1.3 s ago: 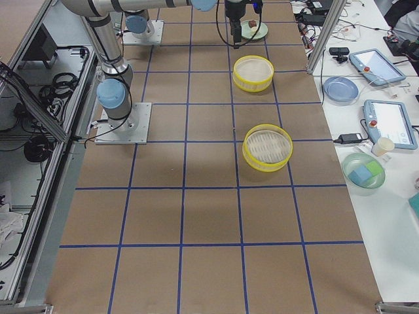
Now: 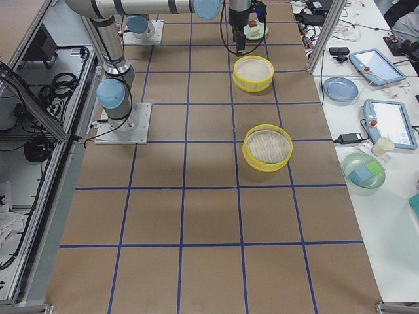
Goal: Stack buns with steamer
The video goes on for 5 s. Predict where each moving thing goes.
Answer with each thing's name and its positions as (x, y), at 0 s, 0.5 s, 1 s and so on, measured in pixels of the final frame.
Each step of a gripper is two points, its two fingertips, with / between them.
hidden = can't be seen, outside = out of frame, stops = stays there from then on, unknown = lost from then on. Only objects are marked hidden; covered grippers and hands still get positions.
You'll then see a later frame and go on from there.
yellow steamer tray: (267, 148) (267, 148) (267, 148) (267, 148) (267, 148) (267, 148) (267, 148) (267, 148) (268, 142) (269, 137) (268, 114)
white bun: (255, 29) hidden hidden hidden (255, 29) (255, 37) (255, 47) (255, 57) (253, 61) (251, 64) hidden
left gripper: (240, 55)/(240, 51) (248, 72)/(248, 68) (257, 89)/(257, 85) (265, 106)/(265, 102) (271, 134)/(272, 129) (272, 149)/(272, 145) (271, 162)/(271, 157) (270, 174)/(270, 169) (272, 165)/(272, 161) (274, 156)/(274, 153) (272, 130)/(272, 128)
right gripper: outside outside outside (251, 30)/(257, 31) (255, 27)/(260, 29) (254, 36)/(260, 36) (253, 47)/(258, 45) (252, 57)/(257, 54) (252, 44)/(258, 43) (252, 31)/(258, 32) (251, 24)/(258, 26)

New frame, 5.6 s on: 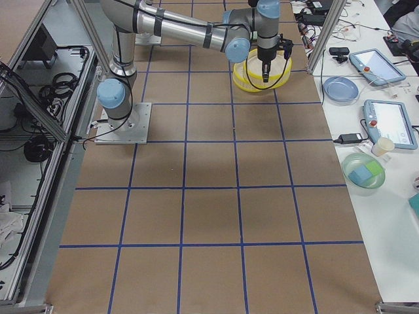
yellow steamer tray: (267, 67) (263, 66) (259, 64) (257, 63) stops
left gripper: (266, 82)/(266, 79) (261, 80)/(261, 77) (256, 78)/(256, 75) (254, 77)/(254, 74) (253, 78)/(253, 75) (252, 77)/(252, 74) (251, 77)/(251, 73) (252, 77)/(252, 73) (250, 74)/(250, 70) (236, 58)/(236, 54) (222, 42)/(222, 38)
right gripper: (251, 23)/(258, 25) (251, 23)/(258, 25) (251, 23)/(258, 25) (251, 23)/(258, 25) (251, 23)/(258, 25) (250, 24)/(257, 26) (248, 27)/(255, 28) (247, 39)/(254, 41) (247, 47)/(254, 49) (248, 31)/(255, 35) (250, 16)/(256, 20)

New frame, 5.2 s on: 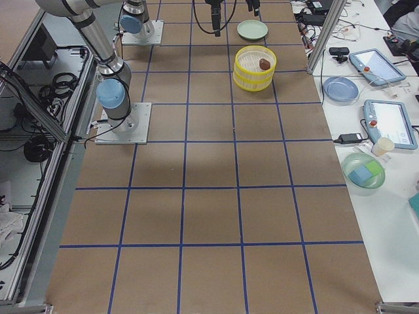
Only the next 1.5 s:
left gripper: (217, 37)/(217, 33) (224, 36)/(224, 32) (231, 36)/(231, 32) (237, 35)/(237, 31)

